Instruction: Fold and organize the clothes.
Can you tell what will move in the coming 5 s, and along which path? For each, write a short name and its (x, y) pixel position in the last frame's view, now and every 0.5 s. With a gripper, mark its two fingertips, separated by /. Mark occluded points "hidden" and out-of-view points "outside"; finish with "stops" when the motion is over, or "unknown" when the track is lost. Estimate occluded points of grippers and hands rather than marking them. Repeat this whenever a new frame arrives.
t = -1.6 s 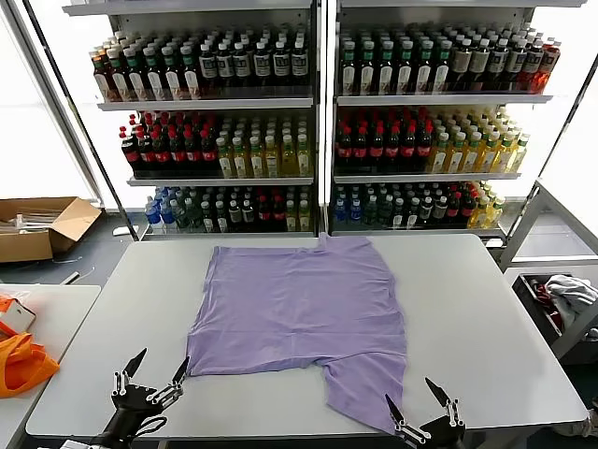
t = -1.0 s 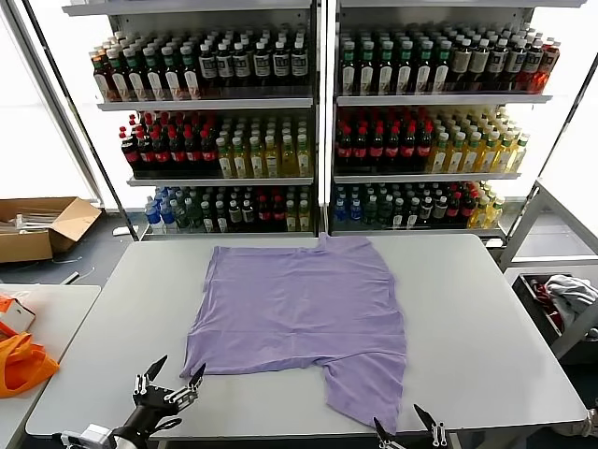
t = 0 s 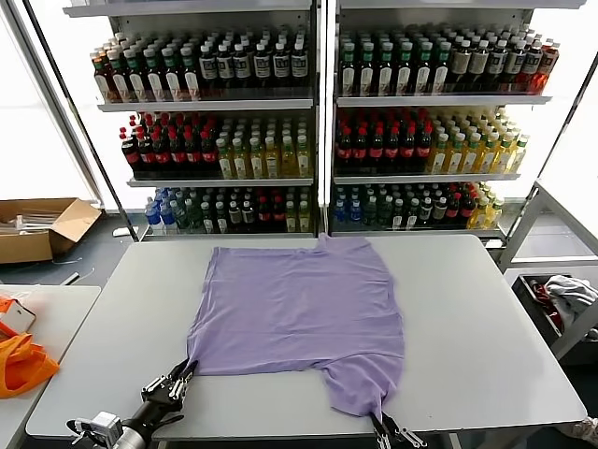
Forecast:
purple T-shirt: (306, 317) (306, 322) (305, 325) (303, 327) (302, 324) (302, 311) (299, 308) (298, 308) (298, 308) (297, 310) (295, 320)
robot's left gripper: (192, 364)/(196, 365) (198, 373)/(200, 373) (192, 378)/(194, 379) (188, 370)/(190, 370) (198, 335)/(201, 335) (200, 310)/(202, 311) (187, 306)/(199, 307) (175, 318)/(205, 320) (183, 329)/(211, 329) (194, 335)/(204, 335) (195, 350)/(197, 350)
robot's right gripper: (378, 427)/(375, 428) (383, 425)/(380, 426) (381, 426)/(378, 428) (380, 388)/(377, 390) (384, 333)/(382, 334) (376, 305)/(374, 306) (373, 303)/(360, 307) (397, 322)/(363, 332) (404, 345)/(372, 352) (386, 357)/(375, 359) (382, 370)/(379, 371)

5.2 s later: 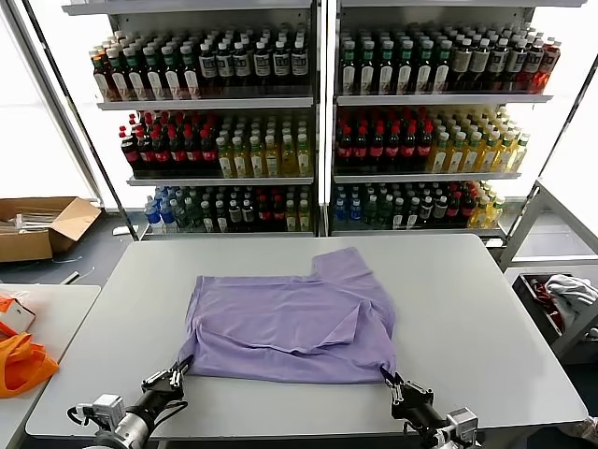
purple T-shirt: (293, 326) (286, 349) (284, 354) (281, 359) stops
robot's left gripper: (188, 357)/(190, 357) (164, 388)/(167, 388) (132, 395)/(151, 394) (109, 360)/(150, 359) (130, 334)/(166, 339) (138, 320)/(171, 324) (151, 307)/(183, 311) (172, 308)/(195, 312) (188, 310)/(193, 311) (198, 304)/(199, 304) (192, 303)/(194, 303)
robot's right gripper: (384, 379)/(382, 380) (384, 397)/(382, 398) (392, 391)/(376, 399) (413, 327)/(379, 342) (388, 283)/(359, 296) (361, 260)/(335, 271) (349, 261)/(324, 270) (340, 269)/(320, 276) (331, 275)/(326, 277) (339, 266)/(330, 269) (346, 268)/(322, 276)

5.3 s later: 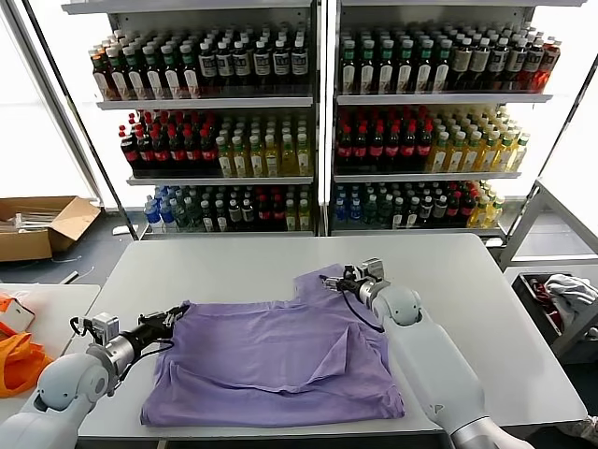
purple T-shirt: (280, 360) (280, 360) (280, 361) (279, 360) (276, 361) (273, 369) (271, 380) (274, 383) (276, 386) stops
robot's left gripper: (189, 304)/(190, 305) (190, 308)/(191, 308) (192, 307)/(193, 308) (189, 303)/(191, 303) (190, 305)/(192, 306) (185, 317)/(187, 318) (168, 336)/(170, 337) (158, 363)/(163, 364) (135, 348)/(163, 355) (124, 367)/(168, 365) (141, 392)/(173, 385)
robot's right gripper: (342, 273)/(319, 280) (326, 277)/(318, 279) (325, 275)/(324, 276) (335, 273)/(333, 274) (341, 287)/(339, 288) (341, 310)/(339, 311) (355, 349)/(352, 350) (367, 363)/(358, 367) (390, 327)/(361, 340) (401, 314)/(366, 329) (399, 310)/(364, 326)

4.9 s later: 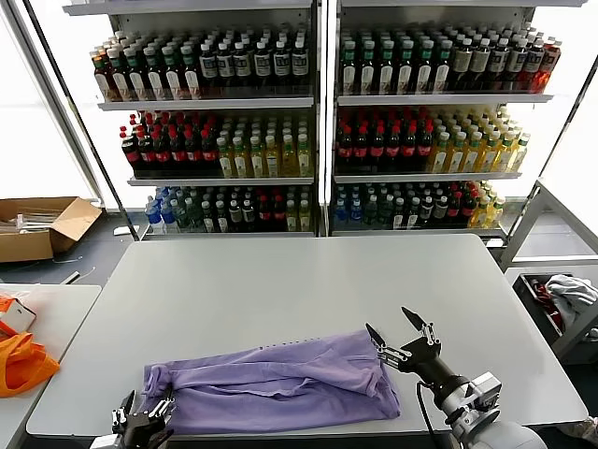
purple T-shirt: (278, 388) (277, 388) (269, 385) (215, 372) (158, 362) (170, 364) (188, 368) stops
robot's left gripper: (135, 391)/(173, 383) (161, 391)/(173, 388) (163, 377)/(165, 377) (113, 340)/(115, 340) (46, 298)/(49, 298) (137, 309)/(140, 310) (187, 335)/(190, 335) (205, 341)/(207, 341) (201, 336)/(219, 337) (178, 326)/(215, 324) (129, 332)/(168, 330)

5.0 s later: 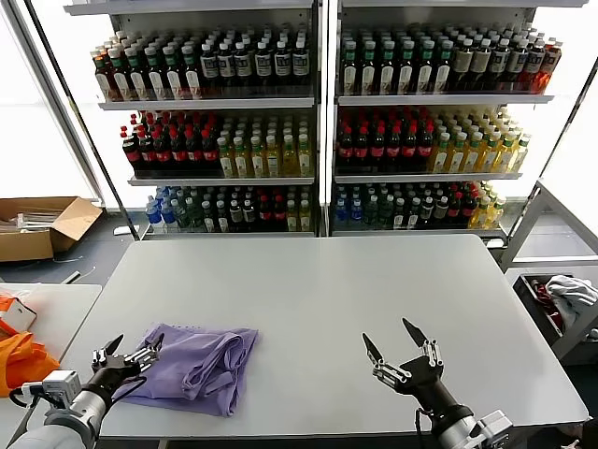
purple T-shirt: (191, 369) (191, 369) (191, 369) (191, 369) (173, 366) (147, 360) (127, 355) (181, 354) (236, 354) stops
robot's left gripper: (127, 334)/(166, 332) (115, 347)/(152, 344) (138, 353)/(162, 351) (150, 357)/(153, 357) (118, 351)/(120, 351) (45, 326)/(48, 325) (139, 327)/(141, 327) (262, 345)/(264, 344) (277, 313)/(289, 306) (212, 291)/(240, 277) (171, 284)/(201, 270)
robot's right gripper: (400, 324)/(362, 338) (401, 326)/(363, 340) (399, 324)/(361, 339) (398, 322)/(360, 337) (394, 322)/(356, 337) (393, 322)/(356, 337) (401, 323)/(363, 338) (399, 328)/(360, 343) (372, 334)/(335, 344) (317, 346)/(284, 352) (298, 359)/(282, 361)

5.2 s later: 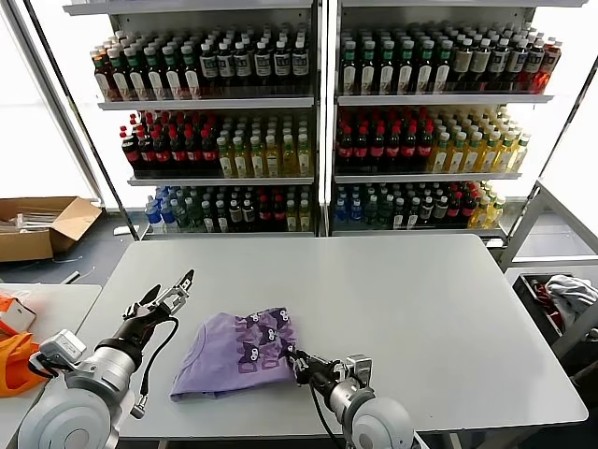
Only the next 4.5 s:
purple T-shirt: (238, 355) (273, 355) (297, 354) (306, 354) (314, 354) (320, 354) stops
robot's left gripper: (164, 285)/(195, 271) (149, 286)/(181, 271) (161, 294)/(193, 281) (197, 298)/(231, 298) (196, 297)/(232, 301) (190, 300)/(226, 303) (189, 300)/(225, 301) (176, 299)/(213, 299) (149, 296)/(187, 294) (130, 299)/(172, 296)
robot's right gripper: (292, 359)/(283, 361) (304, 348)/(302, 348) (362, 353)/(359, 353) (394, 329)/(380, 335) (362, 293)/(329, 307) (322, 307)/(291, 324) (320, 303)/(288, 322) (369, 262)/(332, 275) (452, 282)/(415, 287) (474, 302)/(435, 305)

